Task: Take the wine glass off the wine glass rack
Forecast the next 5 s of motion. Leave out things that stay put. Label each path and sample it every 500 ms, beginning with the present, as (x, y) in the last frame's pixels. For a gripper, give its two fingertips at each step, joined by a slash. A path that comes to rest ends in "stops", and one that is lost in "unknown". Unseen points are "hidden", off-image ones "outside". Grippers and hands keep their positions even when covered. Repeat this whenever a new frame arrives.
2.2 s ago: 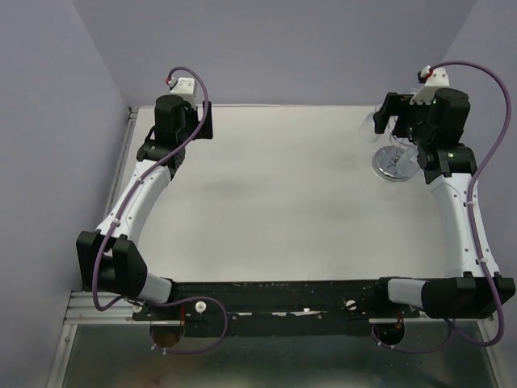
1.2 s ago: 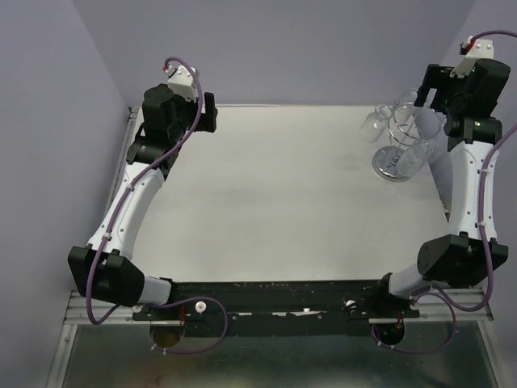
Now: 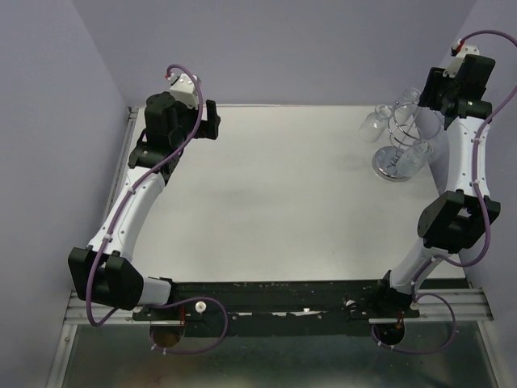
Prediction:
chrome wine glass rack: (403, 143) (403, 143) (403, 143) (403, 143) (402, 142) (400, 141) (391, 141) (377, 142) (356, 143) (334, 145) (311, 148)
clear wine glass: (375, 124) (375, 124) (375, 124) (375, 124) (373, 124) (368, 127) (361, 129) (347, 130) (325, 133) (302, 137) (278, 141)
clear wine glass: (414, 158) (414, 158) (414, 158) (414, 158) (414, 158) (413, 157) (406, 158) (391, 159) (369, 161) (347, 164) (325, 166)
clear wine glass: (406, 108) (406, 108) (406, 108) (406, 108) (404, 107) (397, 105) (386, 106) (371, 108) (348, 109) (324, 112) (299, 114)
clear wine glass: (435, 136) (435, 136) (435, 136) (435, 136) (434, 135) (431, 133) (423, 132) (410, 132) (389, 132) (366, 132) (342, 132)
robot's left gripper: (191, 112)/(219, 118) (191, 114)/(219, 119) (191, 116)/(219, 122) (192, 117)/(219, 122) (193, 117)/(221, 122) (194, 118)/(221, 123) (195, 120)/(222, 124) (196, 120)/(222, 125) (196, 121)/(222, 125) (196, 122)/(222, 126) (196, 125)/(223, 129)
robot's right gripper: (422, 97)/(439, 99) (419, 101)/(430, 102) (420, 101)/(423, 101) (417, 100)/(420, 101) (415, 100)/(418, 100) (407, 99)/(411, 99) (400, 100)/(403, 100) (384, 101)/(387, 101) (361, 103)/(364, 103) (333, 108)/(335, 108) (307, 111)/(309, 110)

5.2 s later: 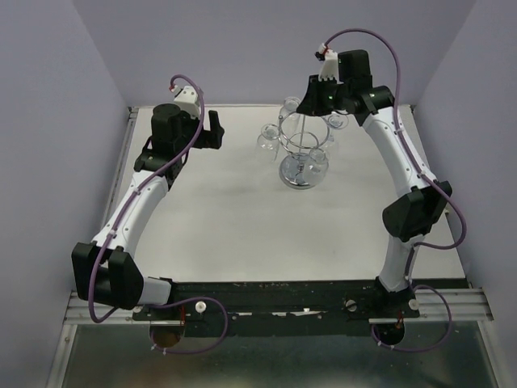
chrome wine glass rack: (302, 149) (283, 151) (282, 154) stops
clear wine glass: (268, 142) (252, 152) (251, 157) stops
clear wine glass: (316, 167) (304, 168) stops
clear wine glass: (289, 116) (266, 120) (263, 125) stops
clear wine glass: (333, 133) (312, 129) (310, 132) stops
robot's left gripper: (196, 125)/(223, 130) (193, 127)/(220, 131) (192, 127)/(219, 132) (192, 128)/(219, 133) (189, 131)/(215, 144) (213, 155)/(232, 172) (238, 152)/(253, 173) (241, 148)/(256, 170) (246, 149)/(260, 171) (250, 148)/(262, 168) (250, 149)/(261, 166)
robot's right gripper: (297, 110)/(299, 109) (276, 113)/(278, 113) (275, 118)/(278, 117) (266, 112)/(282, 105) (312, 95)/(337, 84) (357, 120)/(383, 121) (362, 129)/(388, 130) (361, 133)/(388, 134) stops

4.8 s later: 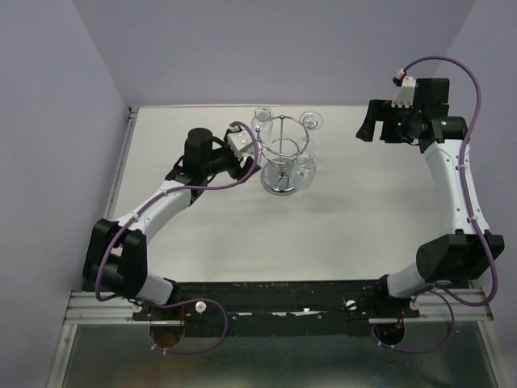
clear wine glass: (250, 159) (248, 157) (239, 155) (222, 151) (216, 159) (217, 187) (216, 192) (215, 196) (217, 198) (239, 201) (289, 215)
robot's left gripper: (250, 149)/(261, 167) (248, 147)/(260, 164) (240, 150)/(253, 166) (207, 144)/(225, 152) (223, 163)/(232, 155) (224, 190)/(224, 172) (224, 199)/(223, 179) (224, 201)/(223, 181) (224, 207)/(223, 183) (218, 208)/(217, 183) (196, 181)/(204, 160)
robot's right gripper: (359, 135)/(384, 135) (358, 134)/(383, 135) (357, 134)/(382, 135) (350, 126)/(375, 117) (291, 164)/(303, 137) (256, 197)/(261, 178) (233, 204)/(237, 188) (224, 191)/(227, 183) (225, 189)/(225, 189) (241, 193)/(241, 193) (288, 204)/(288, 204)

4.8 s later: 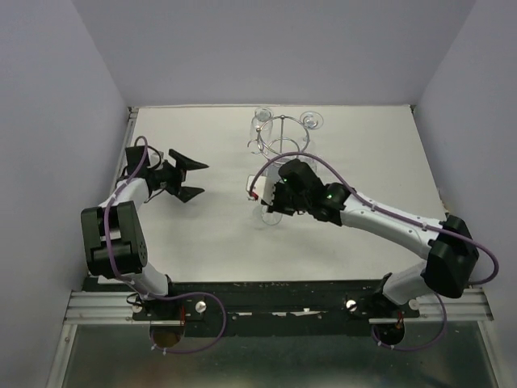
clear wine glass: (271, 210) (319, 212) (362, 199) (381, 158) (377, 150) (375, 154) stops
robot's left gripper: (203, 189)/(207, 166) (192, 183)/(203, 164) (184, 172)/(199, 156) (187, 176)/(202, 162) (187, 175)/(204, 163) (187, 177)/(204, 164) (192, 176)/(210, 166) (196, 163)/(215, 161) (215, 150)/(232, 161) (214, 153)/(231, 165) (208, 157)/(226, 170)
robot's right gripper: (270, 202)/(270, 202) (323, 214)/(323, 214) (372, 189)/(372, 189) (392, 149)/(392, 149) (388, 142)/(388, 142) (386, 147)/(386, 147) (382, 148)/(389, 147) (380, 143)/(398, 140) (373, 123)/(396, 118) (343, 176)/(360, 159) (317, 184)/(329, 162)

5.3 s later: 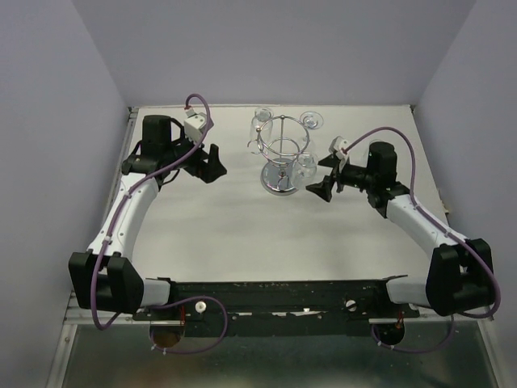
clear wine glass: (303, 171) (304, 171) (305, 171) (307, 172) (310, 173) (314, 180) (317, 192) (311, 207) (309, 236) (303, 240) (304, 233)
robot's left gripper: (208, 157)/(226, 170) (207, 156)/(226, 169) (208, 156)/(227, 169) (209, 158)/(228, 170) (210, 160)/(229, 172) (210, 165)/(229, 176) (208, 164)/(224, 185) (236, 210)/(240, 237) (260, 215)/(265, 238) (279, 225)/(282, 252) (290, 222)/(292, 245)
robot's right gripper: (307, 186)/(317, 164) (297, 182)/(307, 160) (298, 176)/(307, 159) (300, 176)/(310, 160) (303, 179)/(312, 163) (305, 184)/(315, 167) (311, 203)/(319, 186) (306, 213)/(312, 202) (303, 239)/(307, 238) (297, 231)/(304, 243) (297, 223)/(304, 239)

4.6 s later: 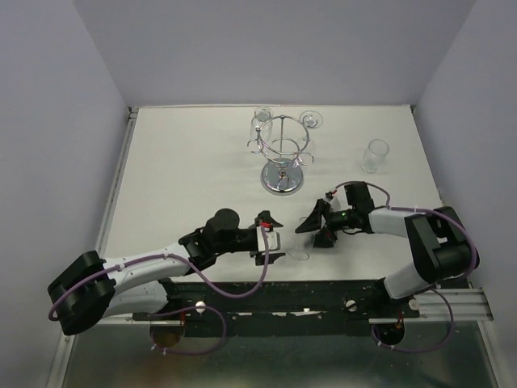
clear wine glass: (302, 239) (305, 232) (307, 227) (308, 225) (311, 221) (303, 222) (297, 224) (297, 227) (296, 227) (298, 227) (301, 222)
robot's left gripper: (283, 226)/(286, 254) (290, 222)/(292, 243) (293, 228)/(294, 230) (298, 224)/(298, 224) (298, 216)/(298, 216) (298, 219)/(298, 219) (302, 207)/(303, 219) (283, 186)/(287, 203) (244, 205)/(251, 223) (232, 204)/(241, 222) (231, 201)/(242, 219)
robot's right gripper: (296, 231)/(304, 243) (297, 222)/(304, 238) (297, 218)/(303, 235) (296, 214)/(305, 236) (297, 213)/(308, 235) (304, 211)/(318, 229) (316, 200)/(332, 212) (321, 190)/(339, 191) (304, 215)/(317, 204) (304, 215)/(313, 207) (305, 210)/(308, 206)

